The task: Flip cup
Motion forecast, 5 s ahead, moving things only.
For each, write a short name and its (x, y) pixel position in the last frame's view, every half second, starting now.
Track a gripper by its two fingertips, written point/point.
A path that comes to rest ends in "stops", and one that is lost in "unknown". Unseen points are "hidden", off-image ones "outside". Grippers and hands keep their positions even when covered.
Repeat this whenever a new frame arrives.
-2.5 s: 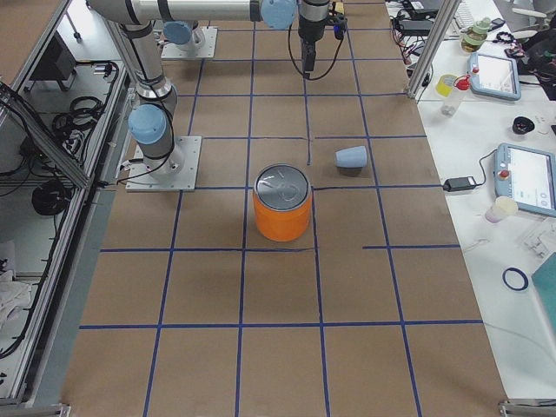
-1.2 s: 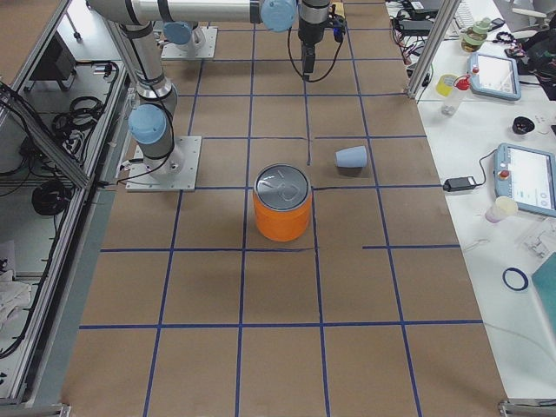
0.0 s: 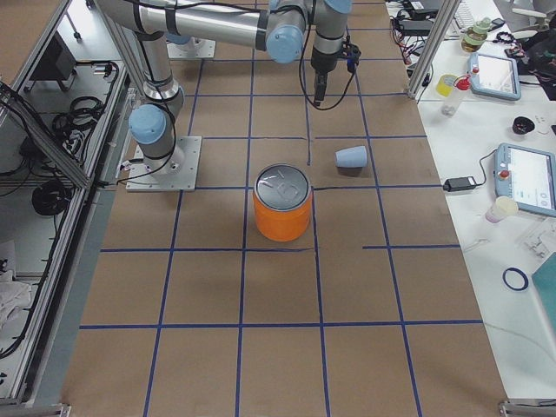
light blue cup: (351, 157) (351, 157) (351, 157) (351, 157) (351, 157) (351, 157) (352, 149) (354, 131) (348, 109) (335, 89) (327, 78)
robot's right gripper: (317, 87)/(316, 105) (330, 114)/(331, 132) (333, 134)/(336, 151) (338, 144)/(341, 160) (347, 146)/(351, 163) (349, 150)/(353, 166) (349, 154)/(352, 168) (353, 140)/(359, 153) (340, 106)/(355, 112) (328, 87)/(344, 86) (318, 79)/(333, 76)

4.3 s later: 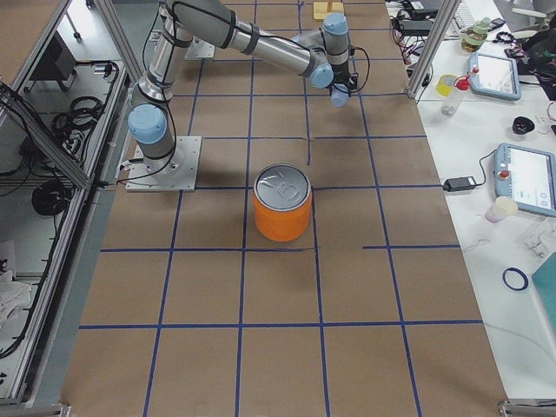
light blue cup: (340, 95) (329, 81) (324, 77) (319, 75) stops
robot's left gripper: outside outside outside outside outside outside outside (303, 12)/(306, 15) (312, 40)/(316, 39) (314, 55)/(318, 53) (314, 62)/(319, 58)
robot's right gripper: (333, 94)/(349, 95) (321, 82)/(337, 79) (315, 77)/(330, 74) (312, 78)/(327, 75) (310, 76)/(328, 73) (314, 67)/(335, 65) (318, 63)/(335, 70) (324, 72)/(330, 86) (315, 73)/(315, 89) (308, 74)/(306, 90) (310, 70)/(308, 86)

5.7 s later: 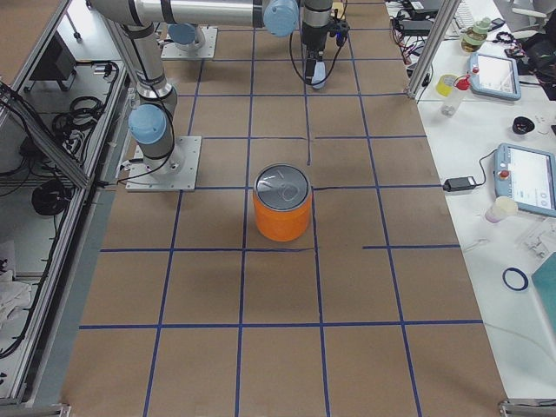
light blue cup: (317, 74) (319, 74) (322, 62) (325, 49) (328, 38) stops
robot's left gripper: (316, 67)/(321, 62) (318, 68)/(320, 66) (322, 60)/(323, 60) (327, 47)/(328, 47) (332, 31)/(332, 32) (331, 31)/(331, 32) (331, 28)/(330, 32) (331, 9)/(328, 20) outside/(311, 2) outside outside

